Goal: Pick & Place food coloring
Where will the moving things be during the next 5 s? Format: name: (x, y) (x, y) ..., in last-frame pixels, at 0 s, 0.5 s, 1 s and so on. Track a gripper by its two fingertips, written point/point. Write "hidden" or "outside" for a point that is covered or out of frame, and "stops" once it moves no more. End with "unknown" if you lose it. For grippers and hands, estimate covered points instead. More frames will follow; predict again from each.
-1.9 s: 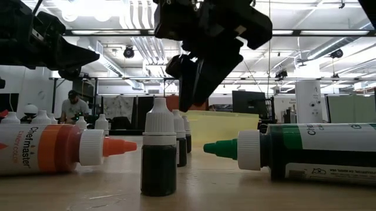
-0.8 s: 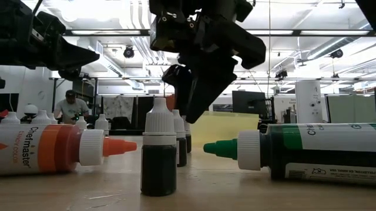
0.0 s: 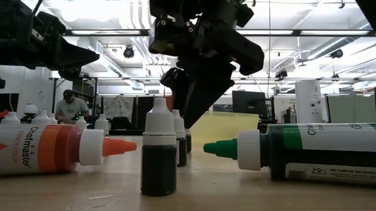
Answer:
small dark dropper bottle with white cap: (185, 135) (184, 128) (183, 122) (182, 115) (183, 66) (197, 62) (210, 76) (215, 96) (217, 116) hidden hidden
robot's right gripper: (186, 126)/(175, 127) (184, 126)/(176, 127) (183, 127)/(180, 127) (178, 107)/(176, 108) (181, 59)/(180, 60) (195, 55)/(194, 56) (207, 70)/(207, 71) (212, 91)/(211, 91) (215, 110)/(215, 110) (215, 118)/(215, 117) (216, 118)/(215, 118)

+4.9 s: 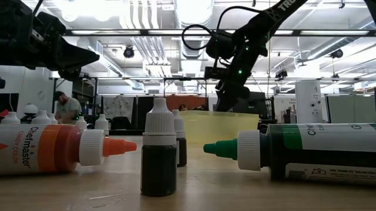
robot's right gripper: (215, 118)/(215, 118) (212, 112)/(212, 111) (211, 118)/(211, 118) (213, 124)/(213, 124) (212, 124)/(212, 123) (212, 124)/(212, 123) (207, 100)/(208, 99) (211, 77)/(212, 78) (216, 56)/(215, 61) (228, 39)/(223, 47) (230, 28)/(224, 38)

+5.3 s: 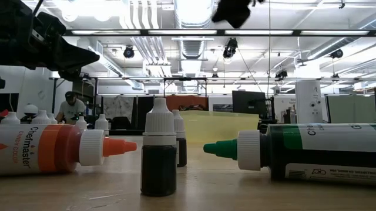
robot's right gripper: (220, 9)/(214, 21) outside outside outside outside outside (189, 15)/(173, 27) (195, 59)/(178, 66) (199, 77)/(179, 82) (195, 73)/(174, 79) (193, 85)/(173, 89)

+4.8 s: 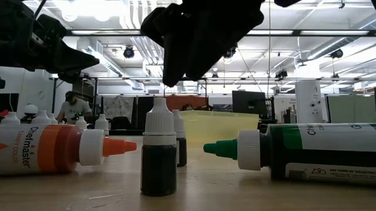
small labeled dropper bottle with white cap: (177, 139) (177, 139) (177, 139) (177, 139) (177, 139) (177, 139) (177, 126) (177, 91) (176, 56) (180, 36) (187, 39)
robot's right gripper: (193, 78)/(173, 83) (192, 95)/(172, 98) (186, 108)/(167, 109) (188, 120)/(169, 120) (184, 127)/(165, 126) (183, 127)/(165, 126) (179, 127)/(170, 126) (176, 125)/(171, 124) (175, 52)/(171, 54) (174, 11)/(172, 14) (184, 32)/(183, 35)

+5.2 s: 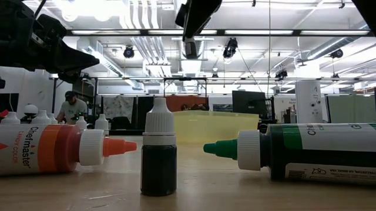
small labeled dropper bottle with white cap: (190, 45) (204, 60) (214, 69) (217, 76) hidden hidden hidden hidden hidden hidden hidden
robot's right gripper: (188, 38)/(187, 40) (202, 53)/(201, 54) (216, 65)/(215, 66) (215, 73)/(216, 74) (222, 84)/(223, 85) (222, 101)/(224, 102) (224, 112)/(226, 112) (227, 115)/(229, 116) (220, 113)/(222, 114) (226, 116)/(228, 116) (223, 123)/(225, 124)

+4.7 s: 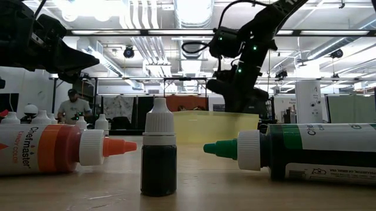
robot's right gripper: (227, 120)/(229, 120) (223, 124)/(225, 124) (224, 123)/(226, 123) (224, 123)/(227, 123) (224, 124)/(227, 123) (223, 121)/(227, 121) (218, 101)/(222, 102) (217, 74)/(221, 76) (218, 67)/(220, 69) (215, 49)/(215, 51) (203, 17)/(203, 19)

